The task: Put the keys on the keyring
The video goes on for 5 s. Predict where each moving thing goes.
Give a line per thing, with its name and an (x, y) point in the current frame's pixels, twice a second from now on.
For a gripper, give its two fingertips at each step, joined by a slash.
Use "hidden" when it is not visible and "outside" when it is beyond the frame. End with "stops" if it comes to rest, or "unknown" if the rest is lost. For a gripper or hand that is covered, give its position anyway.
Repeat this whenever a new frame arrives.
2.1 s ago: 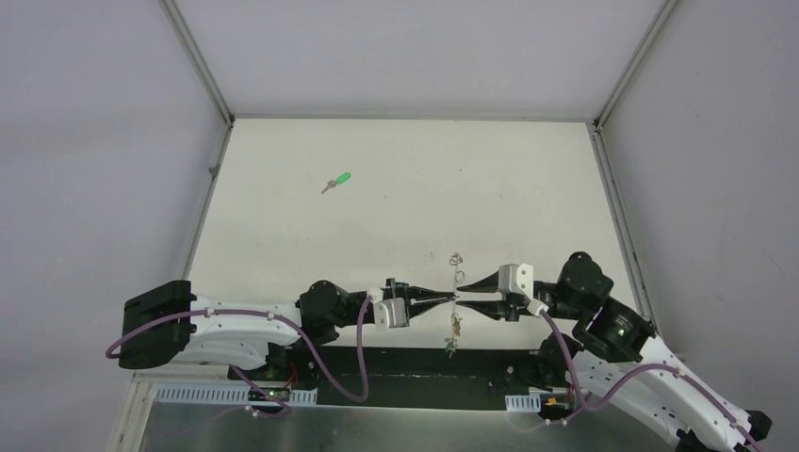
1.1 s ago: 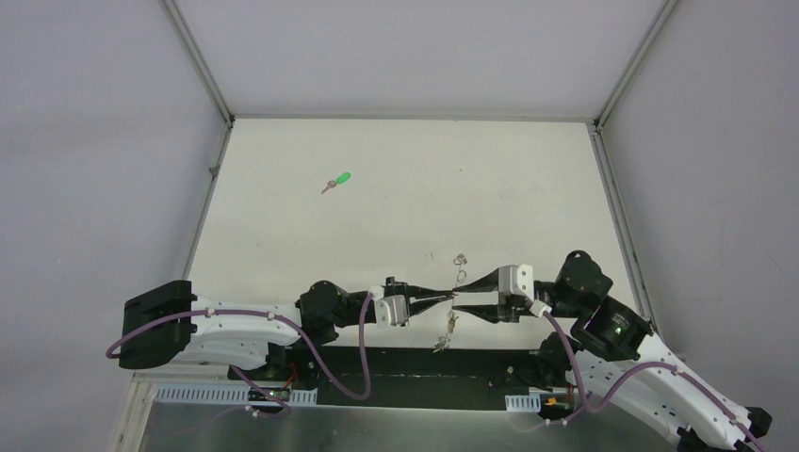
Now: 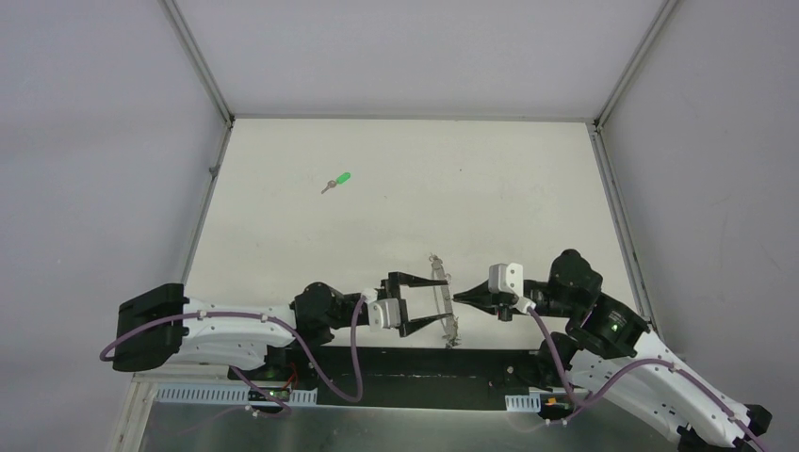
key with green tag: (336, 184) (336, 184) (336, 184) hidden hidden (336, 184) (338, 202) (344, 254) (357, 284) stops
robot's left gripper: (446, 281)/(451, 305) (415, 245)/(435, 286) (381, 211)/(412, 231) (359, 230)/(390, 231) (340, 172)/(371, 173) (336, 173)/(362, 178) (335, 188)/(351, 191) (347, 248)/(363, 250) (355, 264)/(380, 265) (352, 282)/(374, 272) (343, 285)/(355, 277)
robot's right gripper: (453, 297)/(453, 297) (455, 304)/(455, 304) (456, 306)/(456, 306) (449, 304)/(449, 304) (443, 303)/(443, 303) (439, 308)/(439, 308) (439, 306)/(439, 306) (443, 303)/(443, 303) stops

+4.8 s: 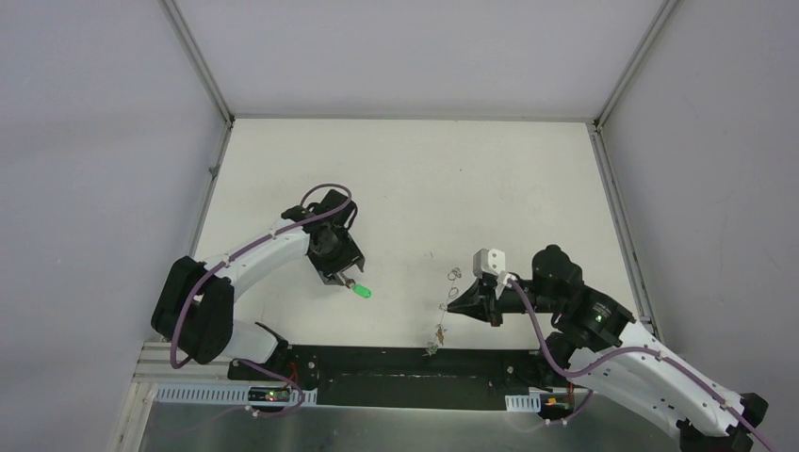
key with green tag: (356, 287) (356, 287) (357, 287) (356, 282) (357, 265) (368, 244) (375, 260) (387, 276) (405, 297) (421, 308) (434, 313)
large metal keyring with small rings and keys: (444, 310) (443, 310) (442, 311) (441, 312) (440, 313) (438, 314) (436, 314) (434, 316) (438, 326) (439, 332) (441, 333)
robot's left gripper: (345, 279)/(360, 270) (341, 293)/(350, 286) (356, 283)/(356, 283) (355, 280)/(355, 280) (353, 250)/(353, 250) (365, 231)/(365, 231) (373, 247)/(373, 247) (390, 270)/(390, 270) (409, 294)/(409, 294) (423, 311)/(423, 311) (434, 316)/(434, 316)
robot's right gripper: (447, 308)/(447, 308) (445, 309)/(445, 309) (444, 309)/(444, 309) (443, 309)/(443, 309) (442, 310)/(442, 310) (439, 311)/(439, 311) (436, 309)/(436, 309) (434, 314)/(434, 314) (442, 324)/(442, 324) (445, 331)/(445, 331) (445, 331)/(445, 331)

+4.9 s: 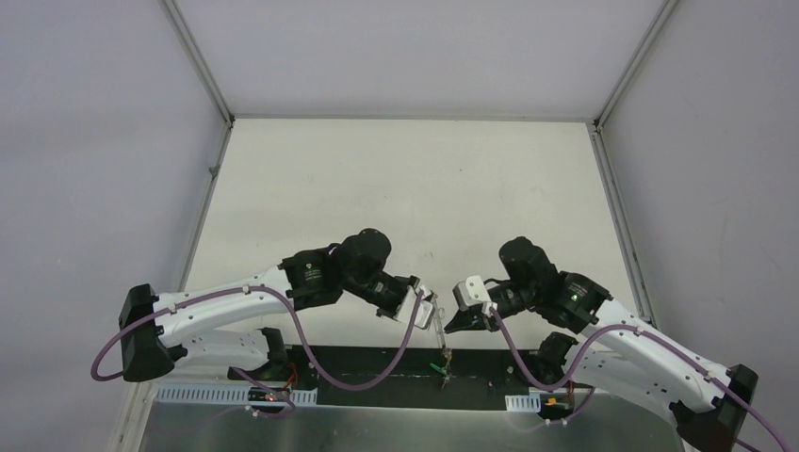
large metal keyring with small rings and keys: (441, 333) (439, 332) (439, 332) (438, 331) (438, 329) (437, 327) (437, 324) (435, 321) (433, 316) (432, 310) (431, 306)
robot's left gripper: (433, 314)/(433, 314) (437, 322)/(437, 322) (439, 324)/(439, 324) (436, 325)/(436, 325) (437, 324)/(437, 324) (437, 321)/(437, 321) (436, 319)/(436, 319) (431, 317)/(431, 317) (433, 309)/(426, 328) (425, 281)/(427, 324) (404, 237)/(428, 272)
robot's right gripper: (445, 331)/(445, 331) (443, 329)/(443, 329) (443, 328)/(443, 328) (443, 327)/(443, 327) (443, 327)/(443, 327) (441, 323)/(441, 323) (441, 319)/(441, 318) (440, 316)/(440, 316) (439, 313)/(439, 313) (438, 306)/(438, 306) (432, 302)/(432, 302)

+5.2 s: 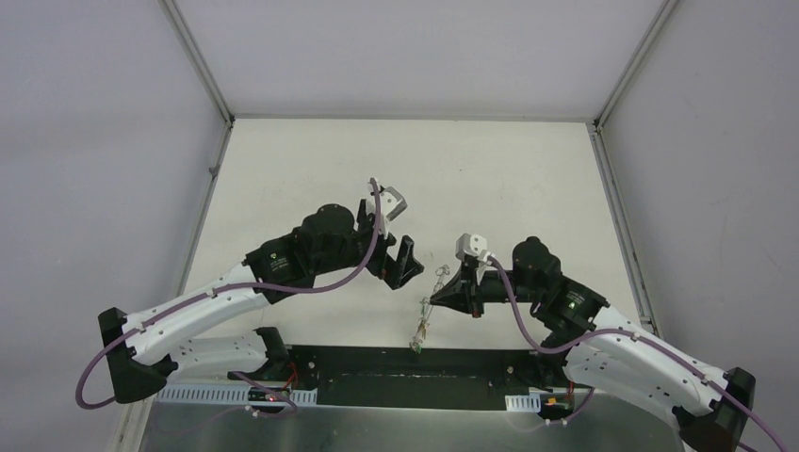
key with green tag: (423, 308) (412, 294) (401, 285) (402, 288) (399, 286) (392, 280) (380, 269) (383, 278) (381, 282) (382, 283) (391, 286)
large metal keyring with small rings and keys: (429, 305) (418, 291) (411, 281) (408, 286) (406, 281) (400, 277) (388, 270) (391, 277) (389, 275) (392, 283) (399, 290)
robot's left gripper: (399, 237)/(423, 263) (411, 254)/(422, 273) (409, 257)/(412, 272) (407, 263)/(406, 273) (406, 268)/(406, 268) (398, 266)/(398, 266) (387, 253)/(387, 253) (394, 266)/(394, 266) (393, 269)/(393, 269) (393, 272)/(393, 272) (384, 255)/(392, 276)
robot's right gripper: (430, 300)/(430, 300) (419, 283)/(419, 283) (410, 271)/(410, 271) (408, 275)/(408, 275) (408, 273)/(408, 273) (405, 275)/(407, 261) (408, 278)/(412, 253) (401, 273)/(401, 264) (394, 274)/(394, 266) (391, 273)/(391, 273) (400, 276)/(400, 276)

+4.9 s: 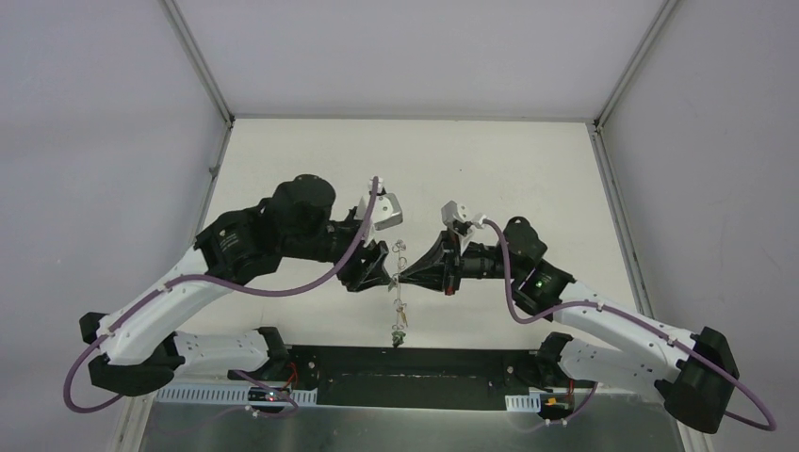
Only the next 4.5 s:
robot's left gripper: (387, 257)/(393, 275) (383, 266)/(389, 290) (393, 271)/(395, 286) (404, 281)/(404, 281) (400, 281)/(400, 281) (397, 274)/(397, 274) (390, 274)/(390, 274) (388, 278)/(388, 278) (387, 279)/(387, 279) (384, 269)/(387, 282)
robot's right gripper: (398, 276)/(398, 276) (404, 276)/(404, 276) (405, 282)/(405, 282) (405, 283)/(405, 283) (405, 288)/(404, 273) (402, 287)/(401, 264) (396, 282)/(395, 266) (387, 280)/(386, 270) (383, 283)/(383, 281) (388, 284)/(388, 284)

